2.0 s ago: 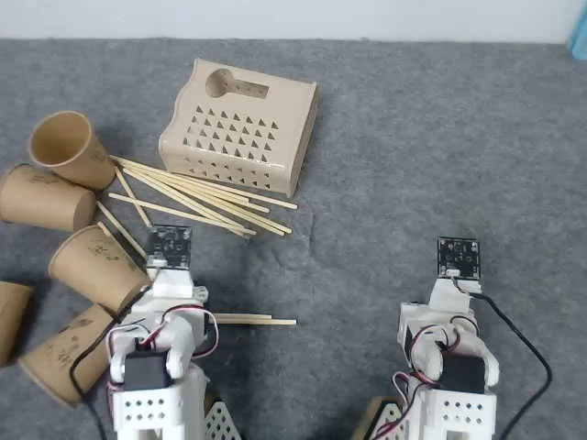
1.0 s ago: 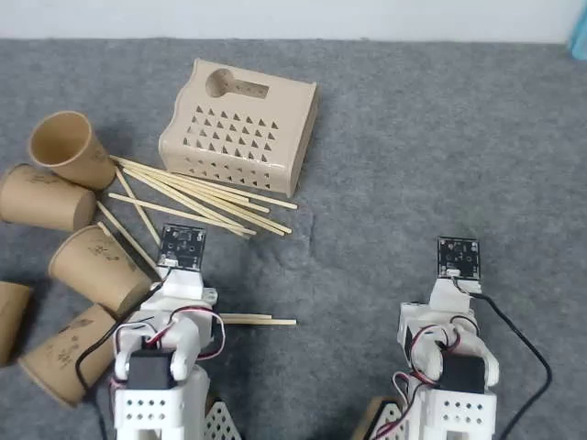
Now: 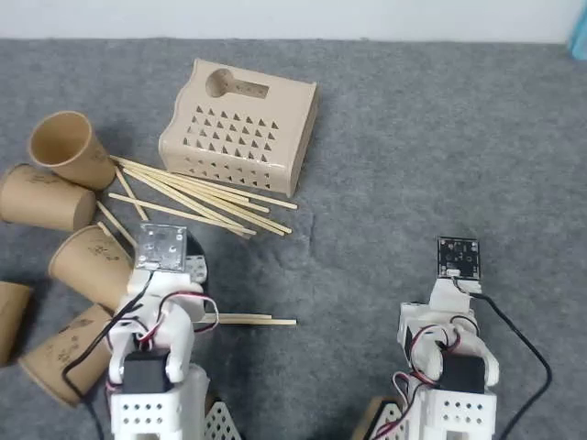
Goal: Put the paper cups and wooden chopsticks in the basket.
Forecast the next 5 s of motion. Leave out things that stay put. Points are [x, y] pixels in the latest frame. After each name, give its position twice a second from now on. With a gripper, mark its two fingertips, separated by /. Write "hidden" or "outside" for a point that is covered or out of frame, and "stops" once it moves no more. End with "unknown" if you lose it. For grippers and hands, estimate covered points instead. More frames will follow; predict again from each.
beige plastic basket: [241, 128] [241, 128] [241, 128] [241, 128] [241, 128] [241, 128] [245, 128] [257, 128] [246, 125] [229, 115] [227, 114]
left gripper: [176, 230]/[183, 230] [161, 193]/[170, 192] [148, 161]/[164, 157] [153, 144]/[192, 134] [161, 133]/[199, 125] [163, 127]/[197, 121] [180, 127]/[193, 126] [195, 117]/[204, 118] [196, 87]/[206, 91] [188, 67]/[198, 72] [183, 68]/[221, 77]

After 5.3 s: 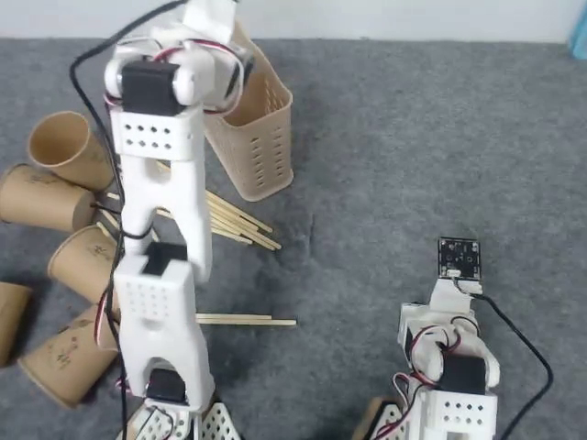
beige plastic basket: [228, 114] [227, 118] [226, 123] [231, 128] [260, 134] [272, 137] stops
left gripper: [180, 71]/[240, 83] [203, 89]/[248, 98] [226, 106]/[256, 114] [251, 120]/[269, 125] [284, 120]/[304, 122] [272, 98]/[316, 93] [169, 77]/[232, 62] [33, 144]/[82, 121] [14, 249]/[49, 222] [27, 245]/[62, 219] [32, 178]/[72, 157]
right gripper: [435, 307]/[442, 308] [435, 307]/[442, 308] [435, 307]/[442, 308] [435, 307]/[442, 308] [435, 307]/[442, 308] [435, 307]/[442, 308] [437, 307]/[444, 307] [448, 290]/[455, 289] [464, 255]/[471, 255] [465, 238]/[473, 240] [450, 262]/[457, 263]

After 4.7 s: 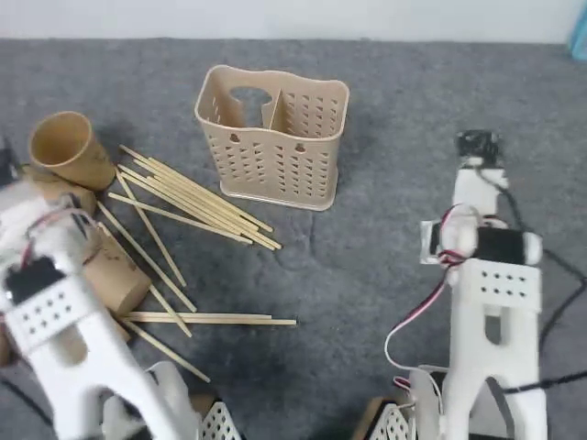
brown paper cup: [72, 150] [72, 150] [72, 150] [68, 151] [63, 147] [50, 124] [103, 94] [233, 90] [293, 100] [303, 113] [305, 115]
left gripper: [26, 218]/[70, 195] [37, 151]/[73, 132] [62, 152]/[99, 138] [71, 151]/[94, 142] [75, 144]/[88, 140] [65, 119]/[77, 115] [130, 87]/[141, 86] [256, 95]/[266, 96] [302, 105]/[321, 110] [255, 94]/[294, 95] [134, 107]/[187, 93]
right gripper: [449, 246]/[457, 247] [450, 272]/[458, 274] stops

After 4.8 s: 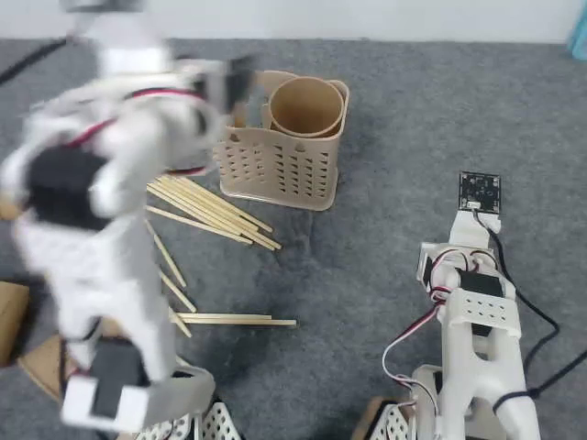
brown paper cup: [99, 269] [99, 269] [98, 274] [97, 280] [89, 286] [56, 284] [39, 249] [81, 183] [156, 107] [256, 65] [297, 85]
brown paper cup: [72, 356] [72, 356] [71, 360] [70, 365] [64, 375] [43, 399] stops
wooden chopstick: [140, 333] [140, 333] [140, 334] [139, 335] [136, 340] [127, 352] stops
left gripper: [191, 66]/[248, 58] [50, 168]/[95, 147] [55, 199]/[98, 188] [60, 231]/[101, 230] [63, 257]/[97, 263] [57, 254]/[70, 258] [33, 218]/[46, 217] [74, 137]/[88, 134] [140, 56]/[155, 51] [240, 20]/[256, 13] [299, 42]/[316, 35]

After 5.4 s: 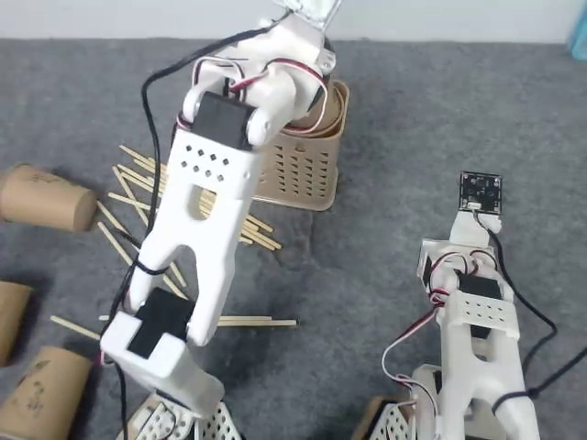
brown paper cup: [300, 93] [305, 106] stops
brown paper cup: [43, 399] [43, 399] [43, 399] [43, 399] [40, 399] [36, 377] [32, 339] [36, 326] [39, 312] [42, 302] [43, 298]
brown paper cup: [6, 323] [6, 323] hidden [6, 323] [6, 323] [4, 320] [1, 315] [1, 312] [1, 309] stops
wooden chopstick: [127, 352] [127, 352] [127, 352] [127, 352] [127, 352] [129, 348] [131, 342] [134, 338] [137, 334] stops
left gripper: [302, 50]/[324, 47] [271, 50]/[318, 61] [23, 124]/[66, 105] [2, 328]/[22, 299] [6, 403]/[19, 372] [11, 403]/[23, 377] [16, 353]/[32, 335] [22, 334]/[35, 318] [27, 314]/[39, 301] [34, 303]/[44, 291] [47, 312]/[61, 298]

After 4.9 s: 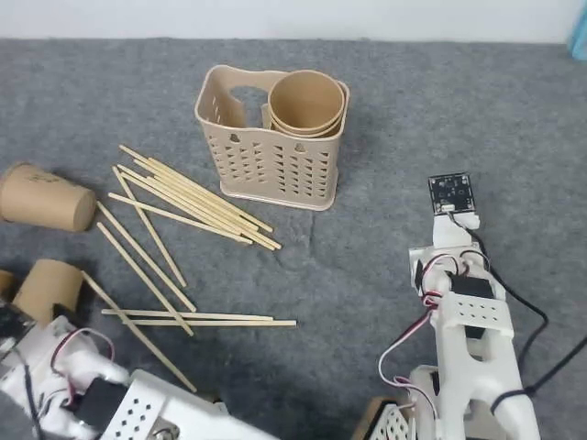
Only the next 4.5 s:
brown paper cup: [41, 302] [49, 282] [60, 278] [59, 277] hidden hidden hidden hidden hidden [223, 14]
left gripper: [44, 317]/[56, 305] [57, 293]/[83, 271] [69, 271]/[100, 244] [62, 263]/[91, 240] [43, 254]/[61, 238] [26, 236]/[37, 227] [13, 208]/[24, 199] [38, 165]/[50, 156] [115, 100]/[128, 93] [192, 35]/[206, 29]

